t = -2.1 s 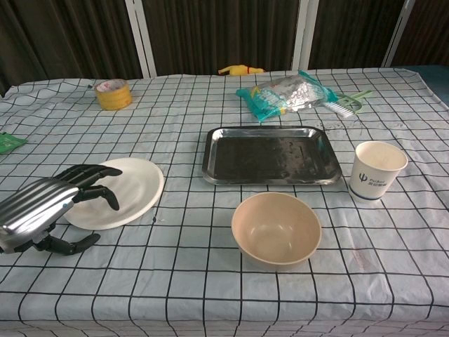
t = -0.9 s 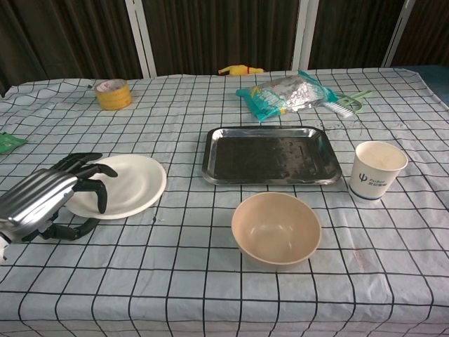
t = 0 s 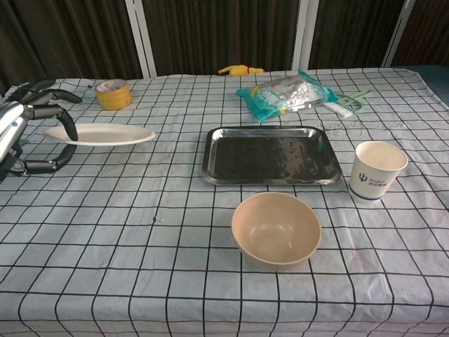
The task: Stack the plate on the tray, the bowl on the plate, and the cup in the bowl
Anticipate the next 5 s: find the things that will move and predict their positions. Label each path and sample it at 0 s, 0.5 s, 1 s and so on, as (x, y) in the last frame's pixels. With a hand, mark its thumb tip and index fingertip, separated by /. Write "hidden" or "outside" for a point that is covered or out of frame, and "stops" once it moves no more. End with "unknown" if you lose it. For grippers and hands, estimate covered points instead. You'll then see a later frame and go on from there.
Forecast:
white paper plate: (99, 134) (147, 90) (215, 96) (234, 129) (244, 144) (247, 152) (245, 158) stops
left robot hand: (74, 144)/(75, 139) (119, 95)/(121, 90) (198, 93)/(199, 88) (220, 131)/(222, 126) (235, 154)/(243, 140) (233, 171)/(252, 113) (236, 190)/(255, 126) (196, 180)/(220, 117) (74, 177)/(96, 109) outside outside
right robot hand: outside outside outside outside outside outside outside outside outside (296, 123)/(266, 131) (266, 148)/(238, 158)

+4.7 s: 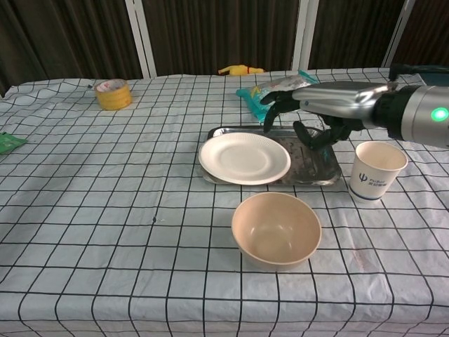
beige bowl: (276, 231) (276, 231) (274, 227) (272, 225) (271, 229) (271, 230) (271, 230) (271, 230) (267, 229) (253, 223) (227, 183)
right robot hand: (296, 123)/(266, 131) (246, 164)/(220, 177) (245, 182)/(222, 195) (258, 174)/(236, 187) (262, 166)/(238, 177) (272, 187)/(241, 173) (295, 234)/(251, 205) (316, 264)/(279, 242) (298, 258)/(290, 252) (287, 242)/(279, 235) (260, 186)/(250, 177)

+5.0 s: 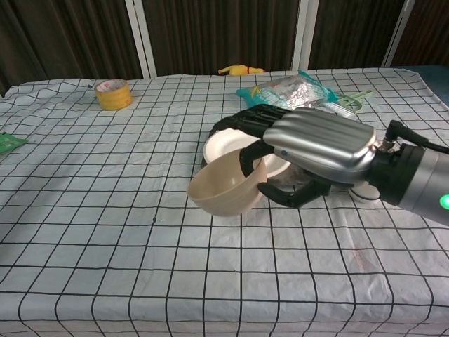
beige bowl: (227, 183) (220, 126) (234, 114) (236, 133) (242, 134) (245, 136) stops
right robot hand: (260, 186)/(250, 177) (242, 129)/(234, 119) (250, 118)/(243, 106) (250, 136)/(245, 125) (257, 143)/(253, 132) (264, 149)/(252, 133) (292, 146)/(271, 121) (365, 157)/(341, 132) (405, 172)/(383, 151) (402, 180)/(389, 164) (392, 178)/(387, 165)

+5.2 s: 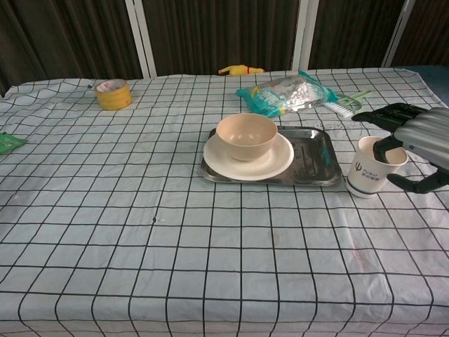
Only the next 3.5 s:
white paper cup with logo: (374, 166) (362, 144) (314, 108) (267, 100) (254, 114) (248, 125) stops
right robot hand: (389, 176)/(385, 164) (378, 154)/(375, 140) (325, 116)/(322, 101) (274, 106)/(271, 92) (259, 122)/(256, 108) (257, 130)/(253, 118) (259, 128)/(253, 120) (286, 123)/(269, 86)

